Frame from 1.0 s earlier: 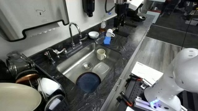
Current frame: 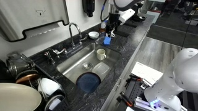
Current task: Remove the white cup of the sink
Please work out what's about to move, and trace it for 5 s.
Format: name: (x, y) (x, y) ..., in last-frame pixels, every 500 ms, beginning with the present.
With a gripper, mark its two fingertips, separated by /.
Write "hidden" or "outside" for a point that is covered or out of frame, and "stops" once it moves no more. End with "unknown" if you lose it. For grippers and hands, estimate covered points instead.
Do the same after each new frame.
cream mug: (101, 54) (101, 54) (101, 54) (101, 54) (101, 54) (101, 54) (101, 54) (100, 54) (100, 53) (99, 48) (104, 45)
gripper: (115, 31)/(110, 36) (111, 41)/(103, 45) (110, 46)/(102, 49) (108, 50)/(101, 53) (107, 54)/(100, 56) (106, 54)/(100, 57) (104, 57)/(100, 59) (103, 57)/(102, 57) (103, 56)/(102, 57) (103, 50)/(102, 51) (107, 47)/(106, 48)

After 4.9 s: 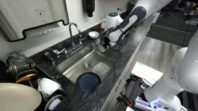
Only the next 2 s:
cream mug: (103, 46) (112, 42) (121, 43) (124, 42) (123, 42)
gripper: (106, 48)/(105, 48) (116, 44)/(115, 44) (124, 45)/(123, 45) (127, 44)/(126, 44) (127, 43)/(124, 43)

